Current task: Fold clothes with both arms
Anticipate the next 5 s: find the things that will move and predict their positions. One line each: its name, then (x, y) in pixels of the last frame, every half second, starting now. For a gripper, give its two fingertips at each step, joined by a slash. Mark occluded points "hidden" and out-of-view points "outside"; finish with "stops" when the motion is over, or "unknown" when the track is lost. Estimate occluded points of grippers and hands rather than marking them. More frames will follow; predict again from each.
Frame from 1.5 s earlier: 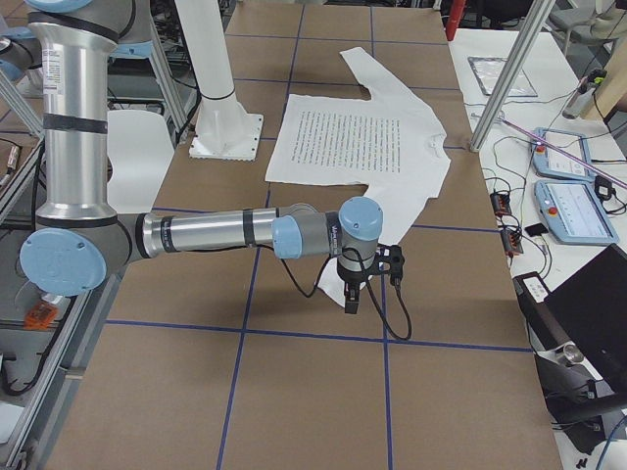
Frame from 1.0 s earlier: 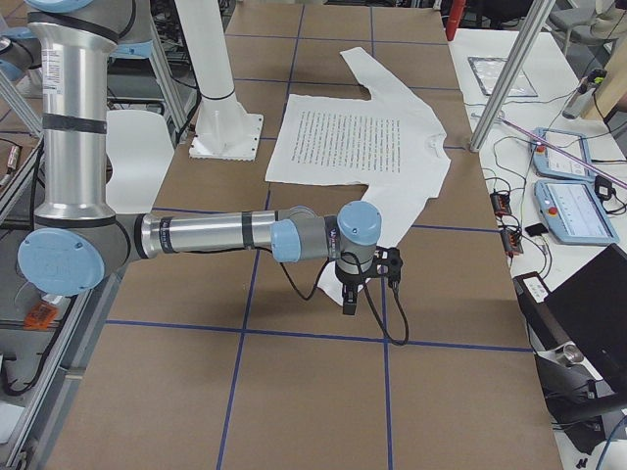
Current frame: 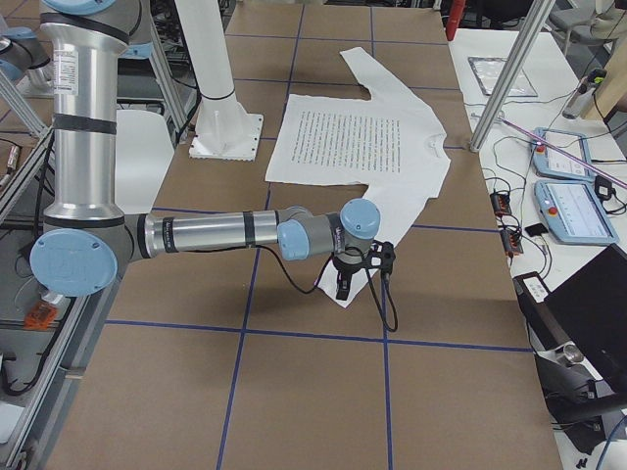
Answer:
robot's right gripper: (343, 265)/(340, 295) (348, 276)/(345, 303) (349, 283)/(346, 308) (345, 284)/(343, 308) (346, 287)/(344, 308) (346, 292)/(344, 310) (345, 296)/(344, 309) (344, 301)/(344, 305) (349, 283)/(349, 283) (367, 218)/(367, 219) (388, 153)/(387, 154)

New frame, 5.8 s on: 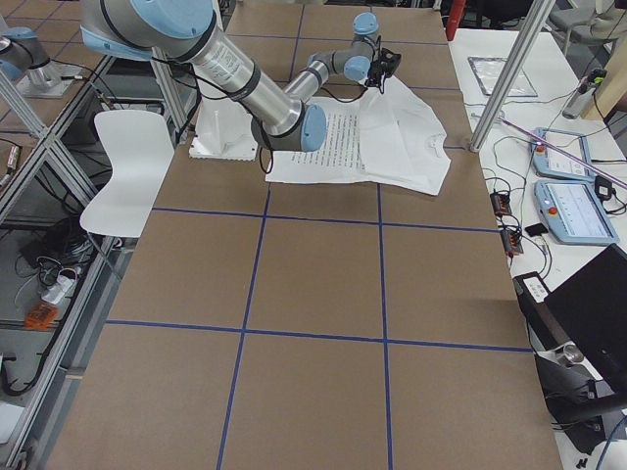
robot's left gripper: outside outside outside outside outside outside (358, 10)/(355, 16) (357, 21)/(354, 27) (361, 35)/(358, 41) (360, 42)/(358, 48) (359, 44)/(357, 50)
robot's right gripper: (380, 87)/(379, 87) (380, 87)/(380, 87) (381, 83)/(381, 83) (381, 84)/(381, 84) (386, 77)/(382, 86) (391, 70)/(380, 89) (389, 102)/(375, 121) (389, 127)/(375, 147) (390, 137)/(376, 158) stops

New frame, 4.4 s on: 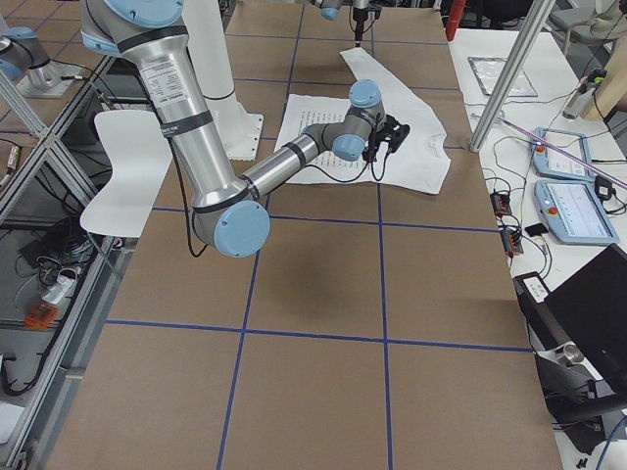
robot's left gripper: (360, 41)/(358, 47) (359, 44)/(357, 50) (359, 45)/(357, 50) (359, 47)/(358, 51) (361, 49)/(361, 49) (370, 49)/(370, 49) (383, 72)/(383, 72) (393, 101)/(393, 101) (386, 129)/(386, 129) (375, 146)/(375, 146) (373, 155)/(373, 155)
robot's right gripper: (390, 139)/(375, 160) (390, 140)/(375, 160) (390, 140)/(375, 160) (390, 140)/(375, 161) (390, 141)/(375, 162) (389, 144)/(374, 164) (384, 160)/(369, 181) (381, 169)/(367, 190) (379, 180)/(365, 202) (378, 191)/(365, 214) (379, 192)/(365, 216)

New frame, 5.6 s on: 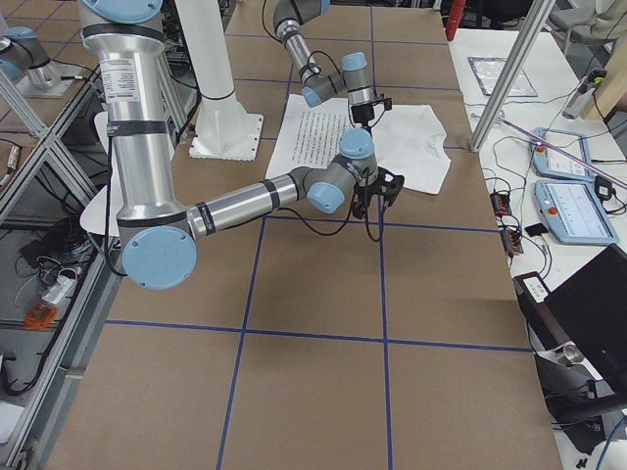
robot's left gripper: (371, 159)/(371, 159) (370, 155)/(371, 157) (359, 137)/(360, 138) (352, 100)/(350, 102) (348, 83)/(346, 85) (349, 81)/(346, 83) (349, 80)/(346, 82) stops
robot's right gripper: (378, 193)/(365, 216) (379, 190)/(365, 213) (358, 168)/(344, 189) (318, 155)/(302, 171) (292, 160)/(275, 174) (280, 165)/(263, 178) (277, 166)/(261, 178) (276, 168)/(261, 179) (276, 172)/(263, 181) (271, 177)/(270, 177) (271, 172)/(270, 172)

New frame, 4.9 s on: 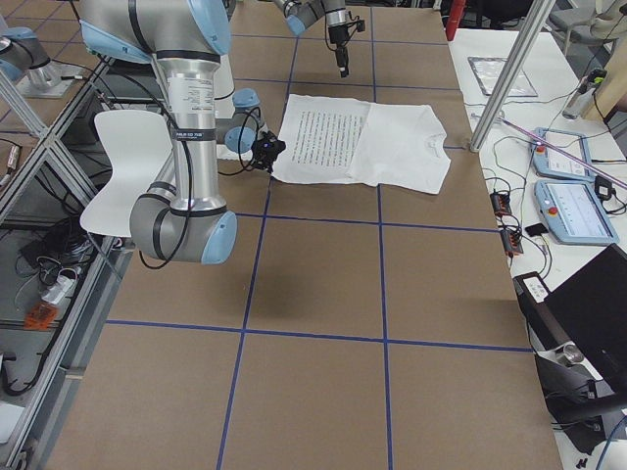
white long-sleeve printed shirt: (361, 144) (361, 144) (361, 144) (361, 144) (361, 144) (361, 144) (361, 144) (361, 144) (361, 143) (355, 142) (346, 141)
robot's left gripper: (347, 76)/(345, 79) (327, 74)/(328, 77) (300, 85)/(301, 90) (292, 90)/(294, 96) (291, 91)/(293, 96) (291, 92)/(292, 98) (291, 93)/(292, 98) (291, 94)/(292, 98) (291, 95)/(291, 95) (286, 92)/(286, 92) (267, 86)/(267, 86)

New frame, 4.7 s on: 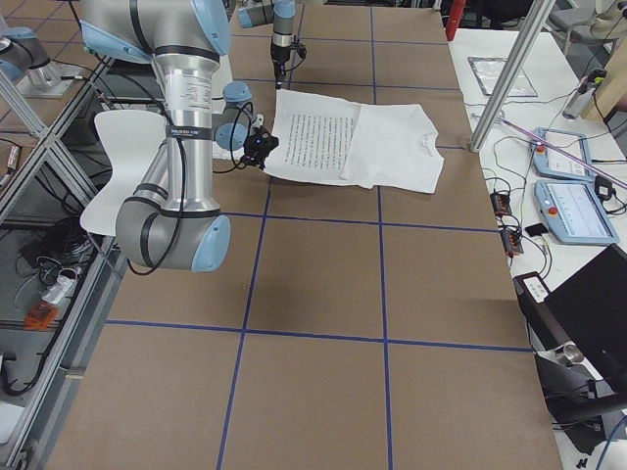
white long-sleeve printed shirt: (353, 142) (343, 140) (351, 141) (360, 142) (367, 142) (375, 143) (382, 143) (385, 143) (388, 141) (390, 138) (391, 136)
robot's left gripper: (280, 90)/(280, 90) (264, 85)/(264, 85) (278, 73)/(278, 73) (316, 71)/(316, 71) (355, 70)/(355, 70) (378, 76)/(378, 76) (394, 87)/(394, 87) (399, 91)/(399, 91) (399, 92)/(399, 92) (400, 89)/(400, 89) (404, 79)/(405, 80)
robot's right gripper: (264, 168)/(263, 169) (258, 169)/(257, 169) (271, 157)/(270, 157) (314, 152)/(314, 152) (365, 155)/(364, 156) (394, 162)/(393, 163) (410, 173)/(409, 174) (413, 179)/(413, 179) (417, 177)/(416, 178) (424, 172)/(418, 178) (412, 164)/(402, 173)

